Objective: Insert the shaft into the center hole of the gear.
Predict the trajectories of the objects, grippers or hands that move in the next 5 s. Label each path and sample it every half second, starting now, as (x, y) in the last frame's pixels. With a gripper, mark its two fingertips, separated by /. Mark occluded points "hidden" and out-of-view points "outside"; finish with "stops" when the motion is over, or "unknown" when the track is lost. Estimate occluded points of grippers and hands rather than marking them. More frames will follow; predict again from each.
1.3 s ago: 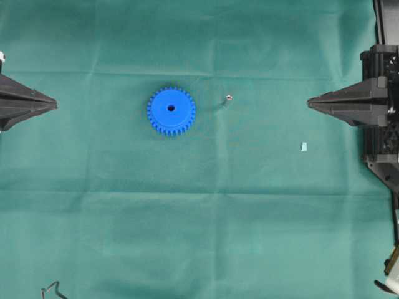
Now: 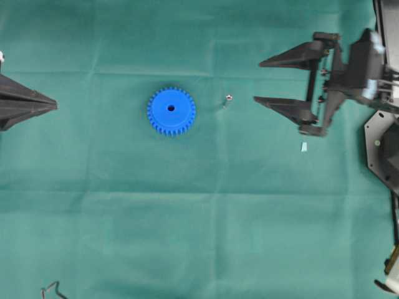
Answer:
small metal shaft: (228, 101) (228, 101) (228, 101) (228, 99) (228, 93) (229, 89) (207, 91) (177, 92) (171, 94) (171, 98) (171, 99)
robot's right gripper: (255, 99)/(262, 60) (227, 100)/(236, 67) (223, 104)/(234, 75) (226, 94)/(229, 88) (227, 90)/(230, 83) (232, 88)/(234, 80) (212, 92)/(214, 85) (171, 91)/(173, 84) (171, 92)/(173, 84) (169, 99)/(171, 92) (168, 94)/(170, 87)

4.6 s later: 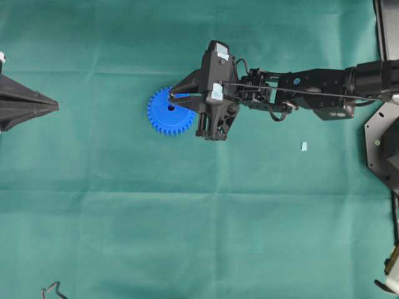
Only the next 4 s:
robot's right gripper: (169, 99)/(171, 91) (168, 95)/(170, 88) (168, 104)/(170, 97) (167, 104)/(169, 96) (168, 98)/(169, 90) (166, 103)/(168, 95) (166, 105)/(168, 97) (167, 108)/(169, 101) (161, 117)/(171, 78)

